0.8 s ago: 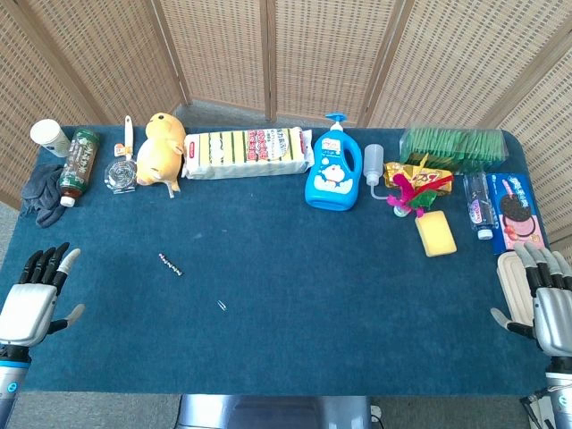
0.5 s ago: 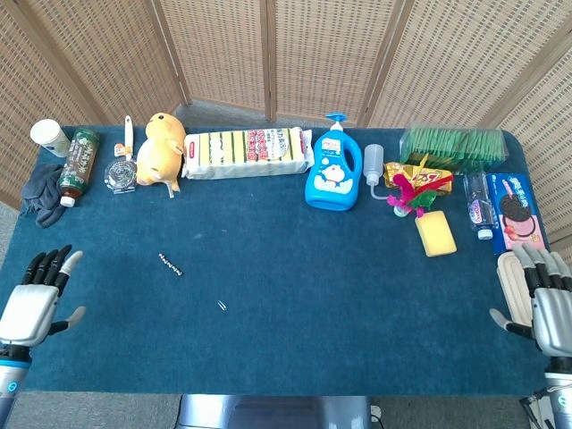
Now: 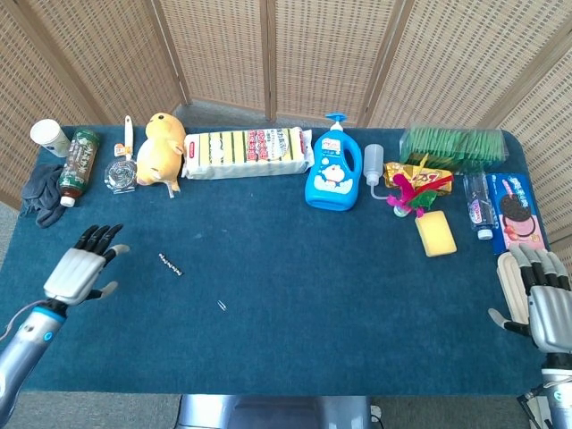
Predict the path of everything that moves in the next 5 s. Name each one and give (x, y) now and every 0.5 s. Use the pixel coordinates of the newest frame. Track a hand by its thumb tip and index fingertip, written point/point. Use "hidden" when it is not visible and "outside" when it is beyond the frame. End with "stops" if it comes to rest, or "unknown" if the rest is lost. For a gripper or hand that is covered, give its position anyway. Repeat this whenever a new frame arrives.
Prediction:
left robot hand: (116, 283)/(128, 248) (147, 267)/(162, 243) (154, 265)/(166, 247) (156, 264)/(168, 248) (157, 262)/(169, 248) (159, 261)/(169, 247) (160, 260)/(170, 247) (161, 260)/(171, 248) (160, 258)/(170, 246) (157, 250)/(166, 239) (166, 249)/(176, 240)

